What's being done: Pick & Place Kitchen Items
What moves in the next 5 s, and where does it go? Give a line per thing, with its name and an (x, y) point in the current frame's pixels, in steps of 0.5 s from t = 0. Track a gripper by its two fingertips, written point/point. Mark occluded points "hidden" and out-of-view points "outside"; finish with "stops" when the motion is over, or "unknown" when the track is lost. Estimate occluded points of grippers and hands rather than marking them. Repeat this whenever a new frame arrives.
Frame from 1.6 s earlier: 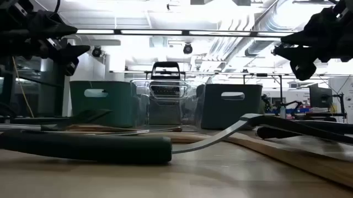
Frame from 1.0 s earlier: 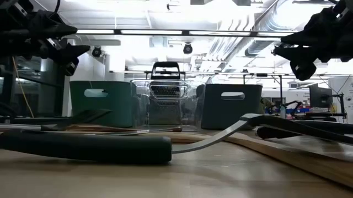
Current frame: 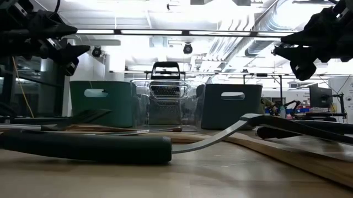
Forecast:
robot's right gripper: (280, 43)/(275, 53) (280, 43)/(275, 53) (280, 43)/(275, 53) (280, 43)/(275, 53) (280, 43)/(275, 53) (281, 42)/(275, 54) (280, 43)/(276, 55) (282, 44)/(280, 55) (283, 59)/(284, 67) (295, 72)/(294, 82) (302, 104)/(299, 107)

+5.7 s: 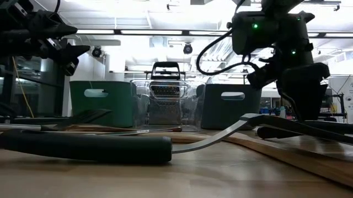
slim wooden utensil: (314, 135) (314, 135) (314, 135) (314, 135) (315, 129) (316, 96) (249, 46) (222, 57) hidden hidden hidden
robot's right gripper: (310, 130)/(306, 126) (312, 134)/(307, 130) (313, 140)/(308, 136) (313, 138)/(311, 137) (318, 135)/(317, 134) (305, 93)/(304, 94) (234, 47)/(235, 48) (218, 61)/(219, 61) (219, 93)/(220, 93) (218, 102)/(220, 103) (216, 101)/(221, 103)

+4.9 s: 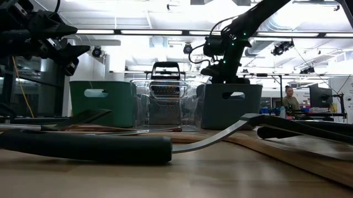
robot's right gripper: (216, 102)/(221, 103) (219, 77)/(225, 80) (269, 49)/(274, 52) (322, 49)/(331, 52) outside outside outside outside outside outside outside

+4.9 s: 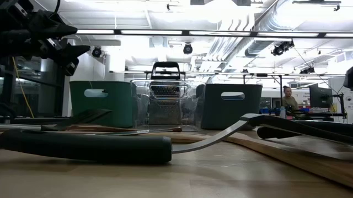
flat wooden spatula: hidden hidden hidden hidden hidden (313, 30) (259, 32) (226, 45) (219, 67) (222, 89) (222, 97)
robot's right gripper: outside outside outside outside outside (307, 24)/(303, 27) (228, 1)/(228, 3) (216, 33)/(218, 34) (205, 61)/(207, 62) (209, 86)/(211, 86) (213, 97)/(215, 97)

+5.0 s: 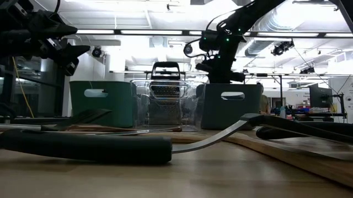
flat wooden spatula: (222, 97) (227, 99) (230, 99) stops
robot's left gripper: (87, 51)/(75, 34) (87, 51)/(75, 34) (87, 51)/(75, 34) (87, 51)/(75, 34) (87, 51)/(75, 34) (87, 51)/(75, 34) (87, 51)/(75, 34) (87, 51)/(75, 34) (88, 51)/(76, 34) (85, 36)/(75, 15) (74, 38)/(71, 18)
robot's right gripper: (213, 97)/(215, 97) (214, 98)/(216, 98) (210, 95)/(215, 96) (212, 73)/(216, 75) (237, 54)/(239, 58) (265, 30)/(264, 36) outside/(276, 9) outside/(281, 2) outside/(281, 3) outside/(276, 5) outside/(276, 5)

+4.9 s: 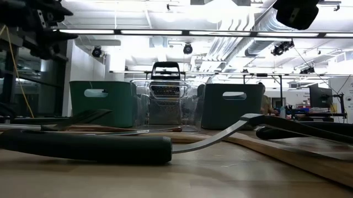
robot's left gripper: (76, 36)/(72, 15) (72, 44)/(77, 28) (68, 42)/(71, 22) (38, 38)/(47, 16) outside outside outside outside outside outside outside
robot's right gripper: outside/(276, 5) outside/(277, 5) (279, 0)/(277, 6) (277, 1)/(275, 7) (273, 4)/(272, 10) (270, 12)/(269, 17) stops

